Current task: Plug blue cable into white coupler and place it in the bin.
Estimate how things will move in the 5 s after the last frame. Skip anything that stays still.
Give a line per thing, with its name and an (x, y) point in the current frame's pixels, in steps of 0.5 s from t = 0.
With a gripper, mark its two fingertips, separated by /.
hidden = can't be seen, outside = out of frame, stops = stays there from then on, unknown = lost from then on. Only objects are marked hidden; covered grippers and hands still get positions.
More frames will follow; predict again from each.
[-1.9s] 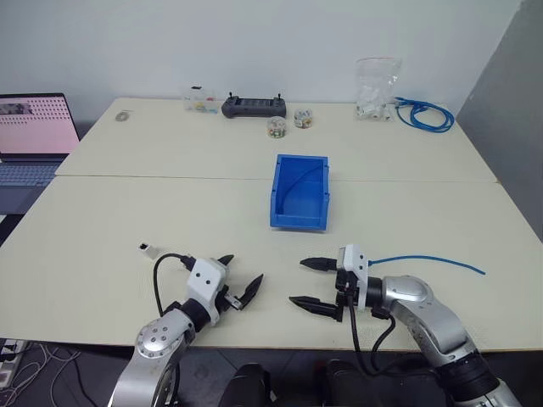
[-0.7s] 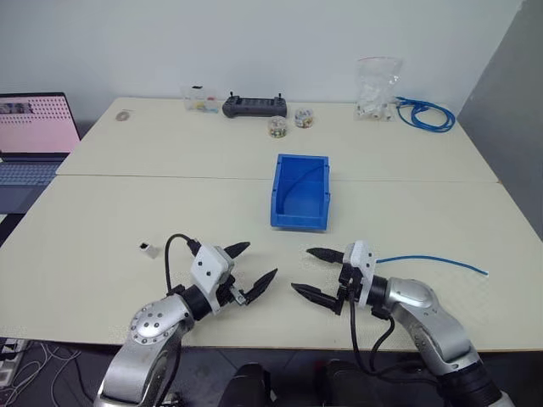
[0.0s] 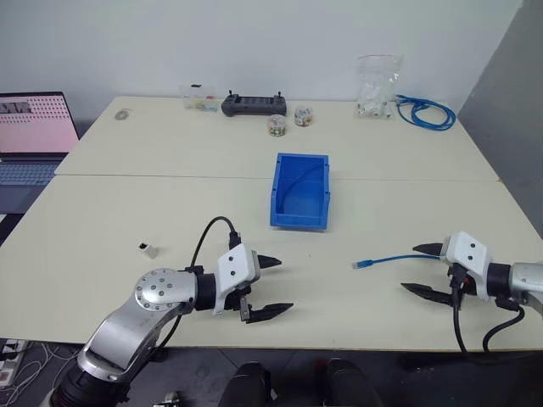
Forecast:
short blue ethernet cable: (421, 258) (421, 258) (382, 259) (344, 260) (319, 259) (316, 256) (316, 256) (320, 258) (334, 253) (372, 208) (385, 189)
left gripper: (282, 262)/(294, 304) (285, 265)/(296, 308) (261, 266)/(274, 307) (237, 267)/(251, 306) (223, 265)/(238, 303) (234, 259)/(248, 295) (252, 260)/(260, 288) (262, 268)/(264, 278) (275, 269)/(278, 274) (296, 247)/(298, 252) (301, 242)/(304, 246)
right gripper: (412, 248)/(400, 283) (420, 241)/(414, 267) (383, 247)/(379, 265) (346, 254)/(344, 263) (321, 254)/(320, 260) (326, 259)/(325, 280) (326, 267)/(324, 297) (320, 265)/(316, 295) (324, 269)/(321, 302) (325, 257)/(318, 280) (315, 226)/(308, 242)

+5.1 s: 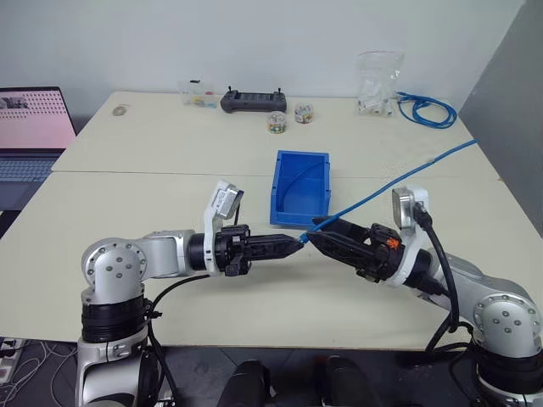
short blue ethernet cable: (386, 187) (391, 176) (396, 173) (394, 175) (392, 177) (390, 179) (385, 179) (384, 179) (376, 183) (358, 190) (340, 196)
white coupler: hidden hidden hidden hidden (148, 249) (148, 249) (148, 249) (144, 250) (160, 254) (202, 262) (244, 270)
left gripper: (301, 242)/(304, 246) (300, 241)/(304, 244) (302, 234)/(307, 241) (287, 236)/(292, 248) (206, 257)/(233, 266) (143, 268)/(182, 273) (130, 247)/(166, 255) (144, 244)/(168, 251) (164, 249)/(180, 254) (209, 259)/(219, 268) (253, 270)/(258, 281)
right gripper: (312, 220)/(306, 234) (305, 226)/(301, 231) (307, 227)/(303, 231) (311, 226)/(308, 230) (315, 228)/(312, 232) (315, 229)/(311, 233) (311, 227)/(307, 232) (309, 228)/(306, 232) (305, 231)/(302, 236) (296, 238)/(293, 244) (286, 246)/(284, 252)

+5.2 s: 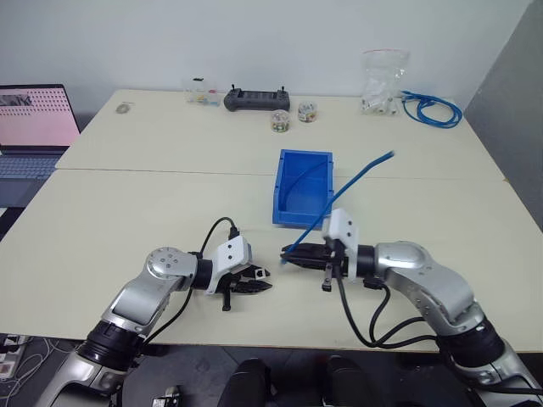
short blue ethernet cable: (333, 199) (298, 216) (284, 225) (282, 229) (278, 231) (274, 229) (276, 221) (288, 185) (300, 150) (304, 141) (307, 129)
white coupler: (261, 274) (263, 274) (265, 274) (268, 274) (268, 273) (266, 270) (269, 264) (284, 233) (298, 202) (304, 196) (297, 189)
left gripper: (271, 274)/(273, 286) (271, 274)/(275, 286) (272, 274)/(276, 286) (275, 273)/(279, 285) (276, 271)/(282, 283) (277, 268)/(285, 280) (276, 263)/(284, 277) (266, 238)/(278, 258) (257, 213)/(272, 239) (252, 191)/(269, 216) (253, 184)/(272, 207)
right gripper: (283, 248)/(280, 255) (265, 257)/(263, 263) (261, 260)/(260, 266) (265, 259)/(264, 265) (268, 257)/(267, 263) (268, 258)/(267, 264) (270, 252)/(269, 257) (281, 216)/(280, 221) (291, 181)/(290, 184) (307, 135)/(291, 153) (338, 85)/(310, 110)

